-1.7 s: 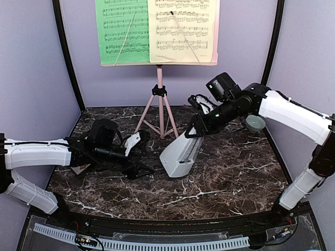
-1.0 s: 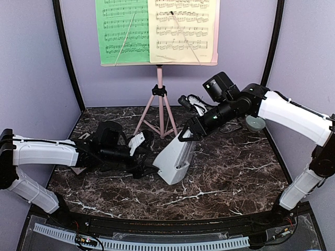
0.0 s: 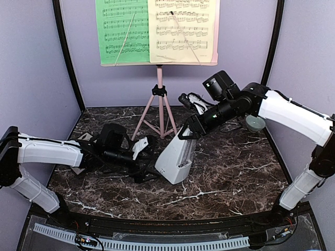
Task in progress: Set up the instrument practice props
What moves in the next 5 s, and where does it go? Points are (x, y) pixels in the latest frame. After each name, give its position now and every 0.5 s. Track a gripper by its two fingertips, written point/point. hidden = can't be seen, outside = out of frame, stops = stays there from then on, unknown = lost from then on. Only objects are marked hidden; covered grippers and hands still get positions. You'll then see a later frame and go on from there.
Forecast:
white metronome: (177, 158) (177, 158) (177, 157) (179, 159) (179, 165) (174, 166) (174, 166) (174, 166) (165, 169) stops
clear plastic metronome cover: (187, 149) (187, 149) (187, 149) (187, 150) (184, 157) (177, 159) (177, 159) (177, 159) (163, 164) (160, 165) (159, 164)
robot's left gripper: (156, 158)/(160, 176) (156, 158)/(162, 175) (159, 162)/(163, 172) (151, 158)/(159, 174) (142, 150)/(154, 164) (141, 150)/(153, 165) (141, 159)/(149, 169) (140, 161)/(149, 167) (136, 156)/(148, 164) (148, 159)/(162, 170) (154, 156)/(173, 164)
robot's right gripper: (179, 137)/(187, 133) (179, 136)/(187, 133) (180, 136)/(188, 133) (181, 137)/(191, 134) (175, 145)/(186, 142) (161, 144)/(181, 140) (201, 150)/(207, 151) (193, 168)/(197, 168) (176, 181)/(180, 180) (179, 179)/(186, 176) (186, 167)/(198, 165)

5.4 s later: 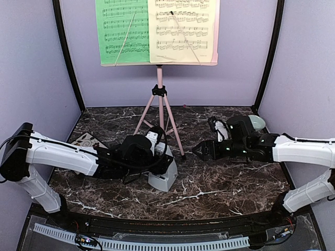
white metronome: (163, 168) (159, 161) (158, 149) (157, 145) (157, 144) (157, 143) (156, 140) (156, 140) (162, 157) (169, 168) (170, 168)
clear plastic metronome cover: (158, 163) (154, 154) (151, 142) (150, 139) (149, 138) (149, 137) (148, 135) (148, 137) (155, 152) (163, 162) (163, 163)
robot's left gripper: (158, 153)/(172, 159) (153, 145)/(167, 149) (148, 133)/(163, 135) (147, 129)/(162, 131) (146, 128)/(161, 129) (147, 128)/(161, 129) (147, 125)/(161, 129) (148, 124)/(162, 131) (156, 143)/(168, 150) (168, 151)/(177, 160) (160, 143)/(173, 157)
robot's right gripper: (193, 150)/(210, 147) (192, 145)/(206, 141) (175, 153)/(186, 150) (170, 150)/(177, 148) (170, 150)/(175, 149) (172, 149)/(173, 149) (173, 145)/(173, 145) (171, 145)/(171, 145) (180, 148)/(186, 152) (186, 142)/(197, 145) (179, 135)/(191, 137)

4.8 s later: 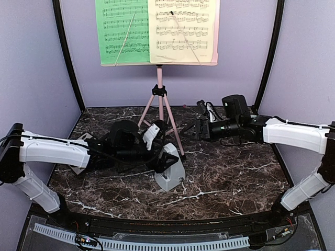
clear plastic metronome cover: (163, 163) (163, 163) (163, 163) (163, 163) (163, 163) (162, 164) (143, 169) (132, 175) (126, 177) stops
robot's left gripper: (164, 145)/(177, 159) (159, 146)/(170, 158) (162, 151)/(170, 160) (164, 149)/(170, 156) (163, 150)/(169, 158) (162, 150)/(168, 158) (142, 149)/(150, 154) (133, 163)/(141, 165) (127, 165)/(137, 167) (136, 154)/(144, 156) (144, 155)/(150, 155)
robot's right gripper: (181, 134)/(193, 136) (172, 144)/(184, 143) (169, 145)/(181, 145) (170, 146)/(181, 145) (170, 148)/(181, 145) (172, 150)/(181, 146) (171, 147)/(181, 144) (169, 146)/(180, 143) (170, 146)/(183, 143) (190, 168)/(202, 164) (186, 174)/(191, 173)

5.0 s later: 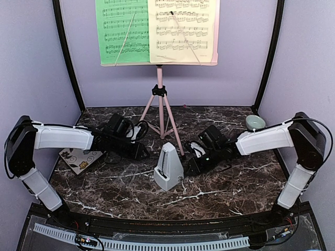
white metronome: (169, 167) (159, 162) (166, 166) (167, 166) (167, 165) (169, 162) stops
robot's left gripper: (144, 155)/(149, 156) (143, 162)/(147, 162) (152, 165)/(156, 166) (153, 169)/(156, 169) (152, 170)/(156, 171) (153, 170)/(156, 171) (152, 169)/(156, 170) (152, 168)/(155, 169) stops
robot's right gripper: (185, 174)/(189, 173) (170, 155)/(175, 154) (178, 156)/(186, 154) (185, 161)/(193, 158) (174, 172)/(184, 168) (176, 168)/(184, 165) (176, 160)/(189, 153) (168, 152)/(181, 146) (171, 150)/(179, 146) (172, 154)/(184, 147) (174, 153)/(188, 147)

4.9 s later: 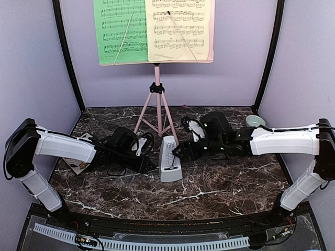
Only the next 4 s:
robot's left gripper: (151, 167)/(155, 168) (147, 163)/(151, 164) (128, 151)/(132, 150) (128, 151)/(132, 150) (128, 154)/(133, 152) (128, 155)/(132, 153) (125, 139)/(130, 137) (103, 127)/(116, 119) (80, 143)/(96, 135)
robot's right gripper: (173, 152)/(187, 147) (193, 147)/(208, 143) (208, 132)/(223, 130) (205, 152)/(217, 151) (203, 153)/(214, 153) (202, 155)/(213, 154) (206, 136)/(217, 137) (219, 114)/(233, 117) (236, 133)/(250, 138)

